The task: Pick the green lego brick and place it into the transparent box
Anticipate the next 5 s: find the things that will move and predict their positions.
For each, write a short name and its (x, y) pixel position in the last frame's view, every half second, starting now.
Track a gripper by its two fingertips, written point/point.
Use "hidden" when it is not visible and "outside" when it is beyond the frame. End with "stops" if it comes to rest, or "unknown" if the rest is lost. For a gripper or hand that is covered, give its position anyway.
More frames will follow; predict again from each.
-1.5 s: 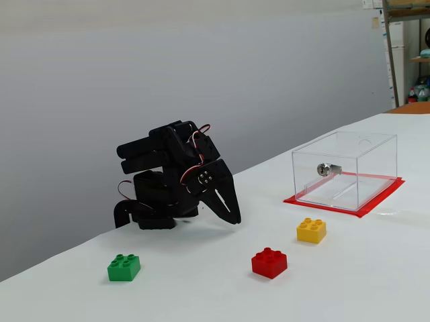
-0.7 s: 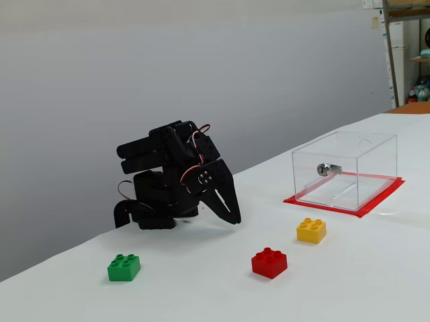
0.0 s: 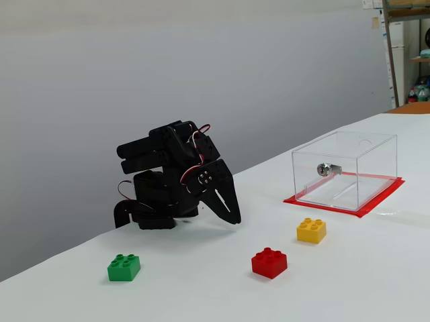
gripper: (237, 223)/(237, 223) (237, 223)/(237, 223) (240, 221)/(240, 221) (228, 206)/(228, 206) (190, 210)/(190, 210) (149, 215)/(149, 215) (142, 227)/(142, 227) (137, 227)/(137, 227) (139, 237)/(139, 237) (138, 243)/(111, 243) (135, 251)/(87, 251)

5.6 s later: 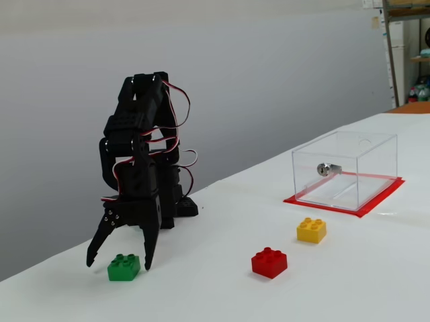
green lego brick: (124, 268) (128, 268) (116, 266) (128, 222) (176, 177) (228, 139) (268, 121) (304, 114) (317, 136) (329, 157) (342, 178)
gripper: (140, 264)/(91, 266) (140, 269)/(116, 269) (130, 268)/(111, 268) (135, 232)/(114, 232) (184, 186)/(163, 189) (243, 153)/(229, 158) (272, 133)/(270, 138) (295, 125)/(300, 128) (315, 131)/(323, 135) (323, 136)/(331, 139) (321, 138)/(333, 142)

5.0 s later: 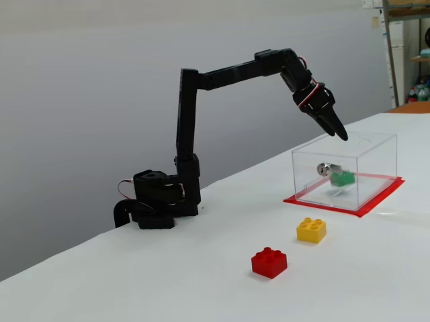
green lego brick: (342, 178) (350, 182) (358, 186) stops
gripper: (321, 138)/(333, 142) (321, 138)/(329, 141) (325, 116)/(327, 117) (304, 116)/(305, 117) (280, 142)/(279, 143) (257, 169)/(254, 171) (242, 191)/(238, 193) (248, 220)/(244, 222) (235, 227)/(231, 229) stops

